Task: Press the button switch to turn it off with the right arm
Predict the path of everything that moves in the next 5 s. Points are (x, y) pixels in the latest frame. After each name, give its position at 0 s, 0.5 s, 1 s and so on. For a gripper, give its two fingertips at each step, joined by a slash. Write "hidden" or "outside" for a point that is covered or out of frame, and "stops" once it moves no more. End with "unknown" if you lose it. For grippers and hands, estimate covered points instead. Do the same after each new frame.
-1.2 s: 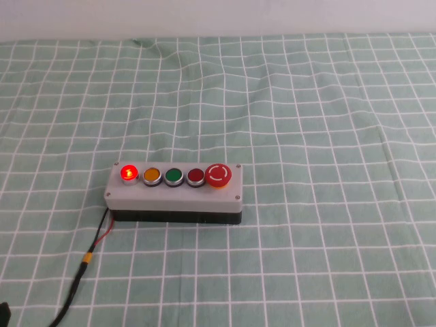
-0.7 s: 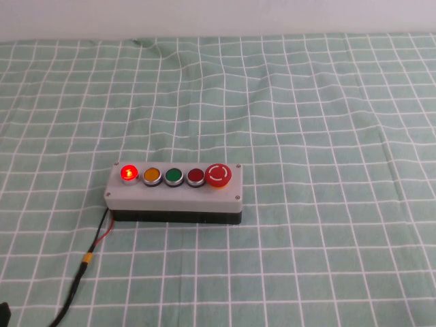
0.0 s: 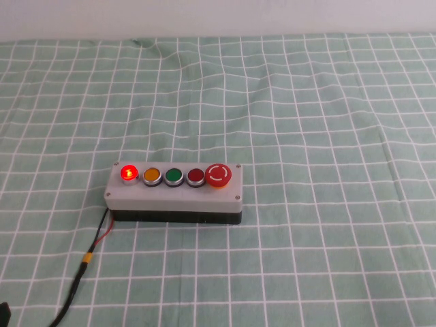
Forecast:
robot's right gripper: outside outside outside outside outside outside (309, 117)/(309, 117) (165, 123)/(165, 123) (110, 152)/(110, 152) (129, 156)/(129, 156) (157, 65)/(157, 65)

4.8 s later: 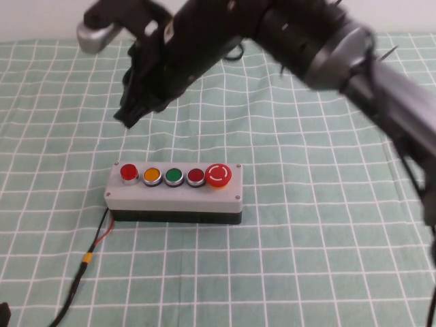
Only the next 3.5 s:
robot's right gripper: (125, 107)/(125, 107) outside (369, 31)/(369, 31) outside outside outside outside outside

